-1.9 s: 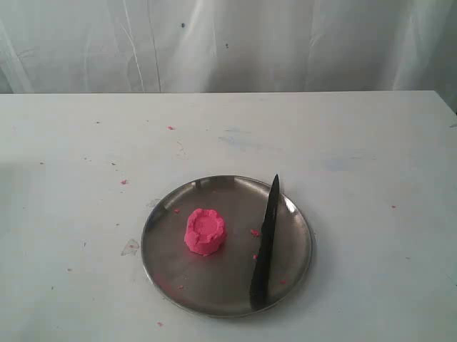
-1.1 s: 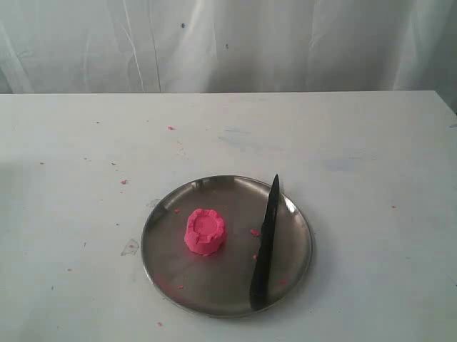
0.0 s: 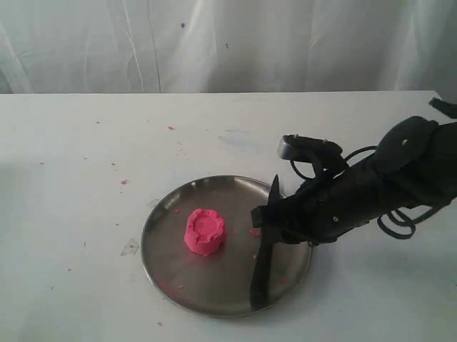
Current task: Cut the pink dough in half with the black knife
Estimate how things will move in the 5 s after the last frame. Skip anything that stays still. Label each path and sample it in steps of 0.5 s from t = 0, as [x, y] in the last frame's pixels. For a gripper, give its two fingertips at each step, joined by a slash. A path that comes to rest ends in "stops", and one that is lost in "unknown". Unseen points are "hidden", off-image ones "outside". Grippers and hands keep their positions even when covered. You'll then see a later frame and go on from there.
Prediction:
black knife: [266, 246] [266, 246] [260, 241] [257, 209] [271, 232] [285, 249] [298, 266] [309, 281] stops
robot's right gripper: [263, 237]/[286, 237] [252, 258]/[276, 257] [254, 252]/[268, 253] [254, 225]/[268, 226] [275, 248]/[289, 243] [301, 294]/[316, 288] [307, 311]/[326, 302] [316, 289]/[344, 279] [307, 296]/[329, 293] [312, 304]/[333, 300] [311, 309]/[329, 307]

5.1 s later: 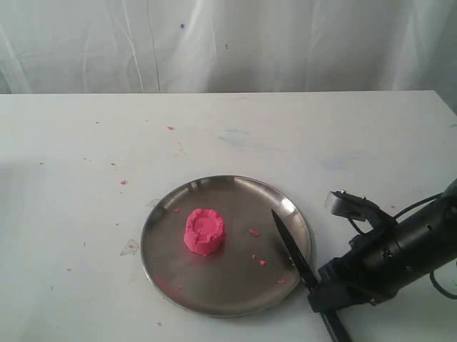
black knife: [309, 281] [302, 286] [312, 264] [309, 223] [298, 221] [292, 217] [327, 204] [284, 152] [215, 155] [202, 151] [203, 148]
robot's left gripper: outside outside outside outside outside outside outside [25, 144]/[28, 121] [119, 122]/[134, 108] [163, 116]/[187, 106] [186, 105]/[188, 103]
robot's right gripper: [309, 309]/[325, 308] [304, 314]/[314, 315] [309, 282]/[319, 281] [314, 233]/[325, 229] [295, 244]/[305, 239] [295, 244]/[305, 234] [339, 253]/[350, 233] [298, 191]/[311, 175] [227, 188]/[240, 176] [210, 182]/[224, 172] [210, 183]/[224, 174]

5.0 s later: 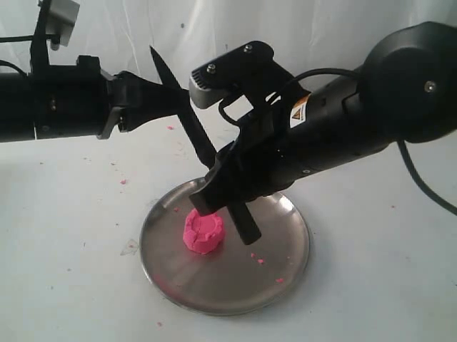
black knife: [203, 148] [192, 142] [155, 123] [121, 112] [107, 112] [108, 109] [123, 113] [123, 109] [125, 96] [176, 63] [239, 91]
robot's left gripper: [186, 105]/[188, 103] [178, 102]/[180, 101] [165, 87]/[167, 86] [96, 66]/[96, 66] [96, 68]/[97, 68] [97, 65]/[97, 64] [113, 70]/[113, 70] [113, 70]/[113, 69] [112, 60]/[112, 58] [111, 59]/[111, 52] [64, 78]/[85, 71]
robot's right gripper: [210, 183]/[224, 174] [199, 189]/[233, 165] [220, 191]/[251, 161] [175, 211]/[200, 168] [153, 206]/[176, 162] [154, 177]/[175, 145] [142, 187]/[158, 161] [150, 182]/[157, 170] [152, 167]/[160, 156] [192, 124]/[203, 116] [273, 149]/[285, 139]

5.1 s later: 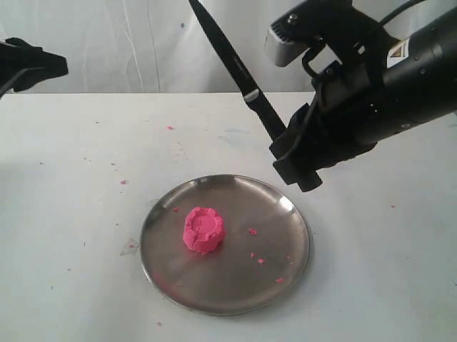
black knife: [251, 96] [251, 96] [251, 97] [251, 96] [251, 96] [250, 96] [249, 93] [249, 90] [247, 141] [244, 202] [236, 204]
robot's left gripper: [45, 74]/[66, 64] [49, 57]/[52, 57] outside outside outside outside outside outside outside [67, 124]/[80, 122] [154, 122]/[163, 121]
robot's right gripper: [274, 153]/[286, 143] [275, 154]/[286, 144] [274, 154]/[285, 145] [274, 154]/[285, 144] [274, 153]/[285, 144] [273, 153]/[284, 144] [270, 151]/[282, 142] [270, 148]/[281, 139] [276, 181]/[286, 172] [290, 257]/[299, 243] [267, 240]/[276, 227]

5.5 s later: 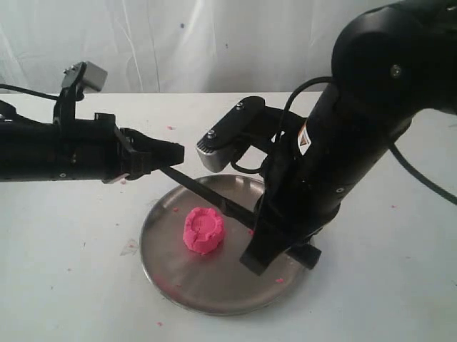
black knife: [228, 207] [230, 211] [233, 216] [235, 221] [237, 228] [239, 234] [235, 228] [236, 232] [233, 229] [234, 232] [235, 236]
robot's left gripper: [182, 156]/[184, 156] [184, 164]/[186, 164] [178, 120]/[180, 120] [181, 146]/[183, 146] [184, 166]/[186, 166] [187, 172]/[189, 172] stops
robot's right gripper: [264, 243]/[272, 230] [260, 232]/[269, 220] [266, 241]/[275, 229] [254, 246]/[262, 235] [259, 245]/[266, 234] [262, 254]/[270, 243] [257, 248]/[265, 237] [258, 253]/[267, 243] [255, 251]/[264, 241] [257, 255]/[265, 245] [261, 262]/[269, 252]

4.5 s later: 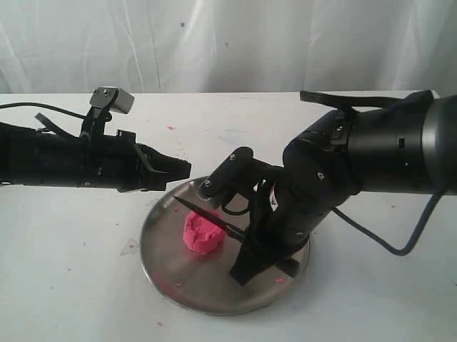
black knife: [234, 232] [235, 236] [235, 239] stops
robot's left gripper: [188, 171]/[190, 172] [188, 171]/[190, 172] [189, 190]/[190, 191] [193, 199]/[195, 199] [191, 206]/[192, 206] [192, 212]/[194, 212] [192, 213]/[193, 213] [191, 213]/[193, 213] [190, 214]/[192, 215] [188, 215]/[190, 216] [185, 194]/[187, 194]
robot's right gripper: [257, 255]/[265, 245] [261, 262]/[269, 252] [258, 265]/[266, 255] [257, 265]/[266, 255] [257, 265]/[265, 255] [257, 265]/[266, 255] [257, 267]/[266, 257] [258, 272]/[266, 262] [256, 265]/[265, 255] stops

